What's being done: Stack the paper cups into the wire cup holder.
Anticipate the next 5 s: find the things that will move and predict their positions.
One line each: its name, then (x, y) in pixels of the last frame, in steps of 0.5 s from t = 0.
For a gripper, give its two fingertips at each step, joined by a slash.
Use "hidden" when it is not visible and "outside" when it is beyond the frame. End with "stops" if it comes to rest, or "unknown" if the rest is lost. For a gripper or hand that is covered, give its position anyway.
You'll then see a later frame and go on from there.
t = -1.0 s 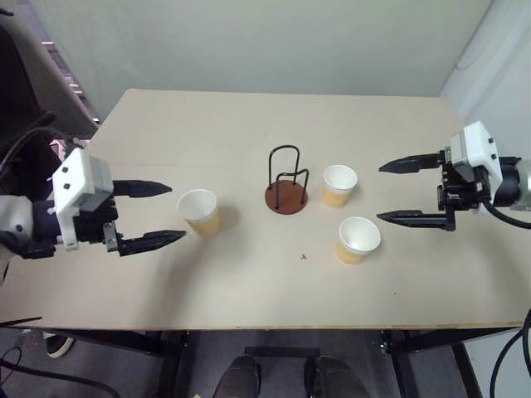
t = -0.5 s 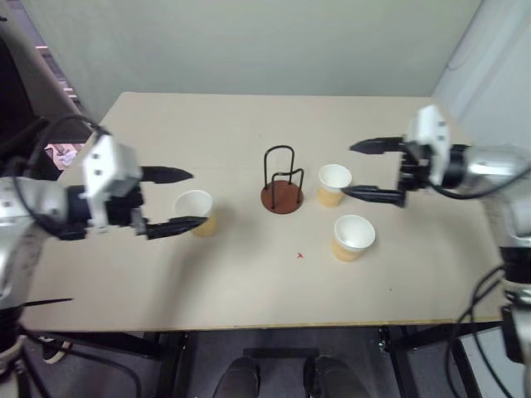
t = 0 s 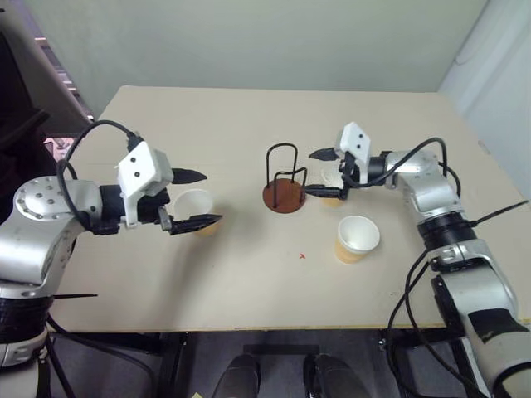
wire cup holder with wooden base: (285, 184) (285, 190) (283, 197) (287, 227) (291, 247) stops
yellow paper cup: (357, 240) (357, 240) (357, 240) (354, 237) (353, 235) (353, 235) (353, 235) (369, 203) (326, 211) (301, 233) (290, 241)
left gripper: (207, 177)/(223, 216) (210, 186)/(223, 225) (212, 194)/(222, 234) (215, 205)/(220, 247) (221, 202)/(224, 245) (214, 199)/(217, 242) (192, 196)/(199, 238) (157, 188)/(163, 232) (158, 195)/(166, 235) (162, 196)/(170, 236) (163, 198)/(172, 238)
right gripper: (309, 156)/(301, 189) (301, 175)/(296, 197) (296, 191)/(296, 200) (300, 222)/(299, 228) (312, 232)/(314, 254) (350, 230)/(352, 256) (347, 236)/(349, 258) (378, 209)/(363, 223) (341, 213)/(324, 231) (330, 191)/(329, 231) (335, 155)/(333, 196)

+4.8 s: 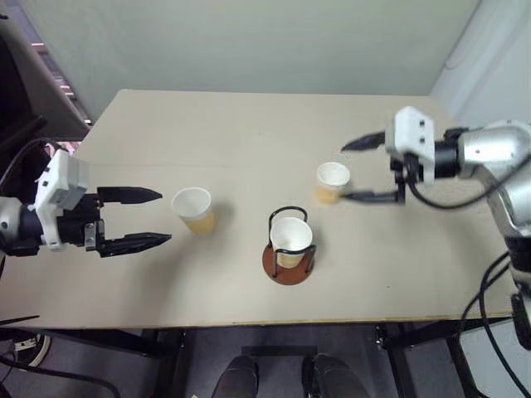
yellow paper cup: (334, 183) (334, 183) (329, 185) (340, 153) (316, 183) (291, 221) (289, 228) (288, 235) (289, 238) (292, 237) (296, 238)
yellow paper cup: (192, 210) (192, 210) (192, 210) (192, 210) (192, 210) (192, 210) (192, 210) (192, 210) (215, 203) (266, 191) (293, 204)
left gripper: (163, 197)/(172, 236) (163, 200)/(173, 240) (157, 194)/(169, 235) (163, 188)/(175, 231) (165, 191)/(176, 233) (167, 195)/(178, 235) (181, 200)/(189, 232) (196, 205)/(200, 228) (220, 204)/(224, 219) (265, 195)/(269, 208) (293, 201)/(290, 221)
right gripper: (340, 149)/(339, 196) (327, 164)/(324, 197) (326, 189)/(322, 196) (354, 155)/(341, 167) (328, 184)/(317, 199) (295, 211)/(297, 232) (309, 193)/(309, 227) (323, 176)/(322, 222) (336, 171)/(334, 222) (355, 173)/(350, 224) (367, 173)/(360, 226)

